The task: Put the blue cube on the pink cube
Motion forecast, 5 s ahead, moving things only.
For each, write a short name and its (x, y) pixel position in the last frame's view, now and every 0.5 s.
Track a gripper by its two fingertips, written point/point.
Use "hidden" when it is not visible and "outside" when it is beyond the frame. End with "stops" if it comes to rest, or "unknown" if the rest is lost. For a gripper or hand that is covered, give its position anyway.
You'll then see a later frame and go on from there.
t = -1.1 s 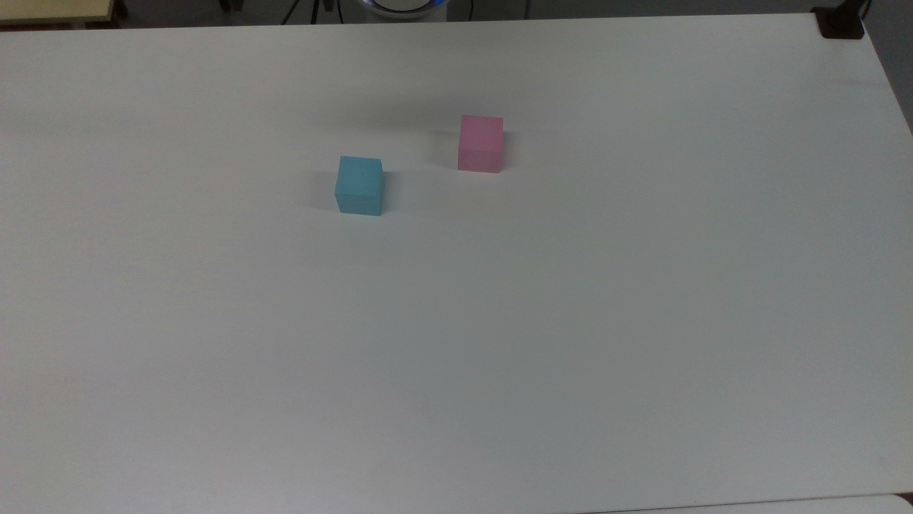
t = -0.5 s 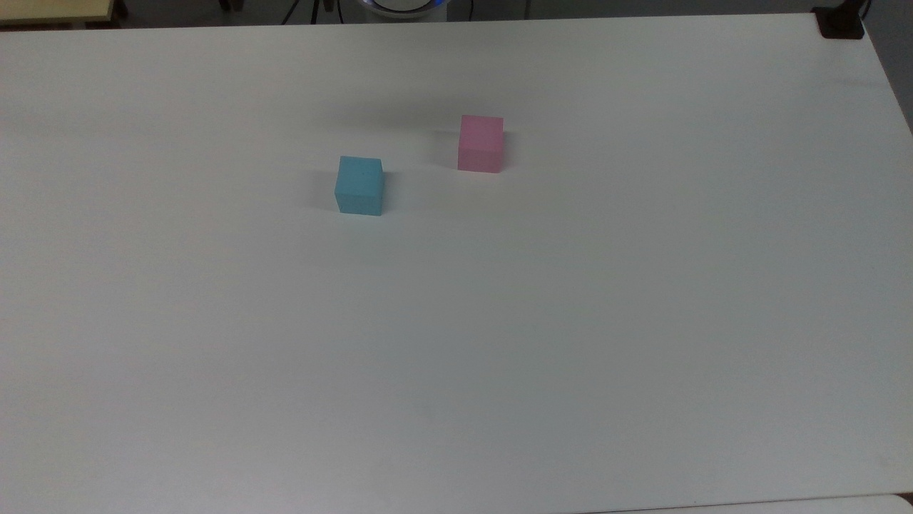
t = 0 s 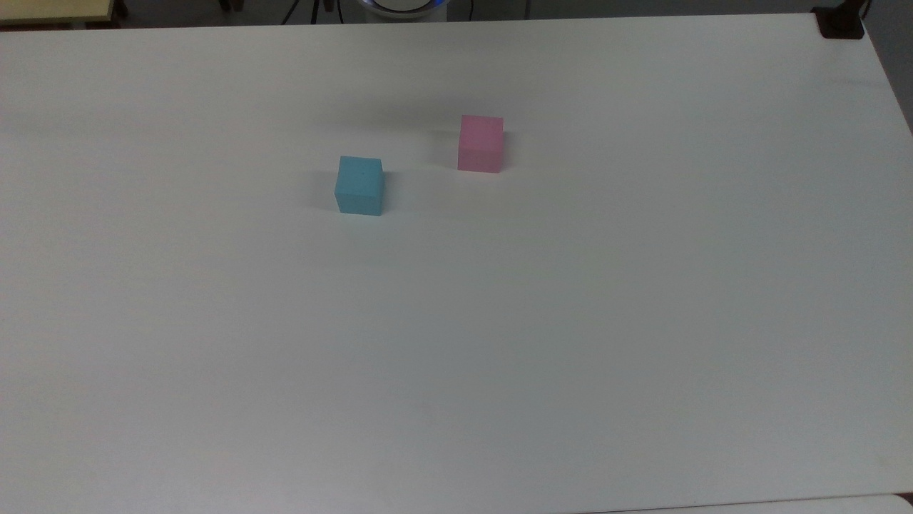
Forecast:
blue cube: (359, 186) (359, 186) (359, 186) (359, 186) (362, 186) (380, 177) (432, 127) (465, 114) (478, 115) stops
robot gripper: (238, 10)/(330, 10) (249, 21)/(337, 21) (287, 81)/(365, 80) (314, 149)/(383, 151) (326, 178)/(386, 182) (357, 173)/(401, 176) (409, 124)/(454, 123) (444, 111)/(488, 112) (453, 112)/(501, 114) (434, 102)/(502, 110) (389, 71)/(466, 81)

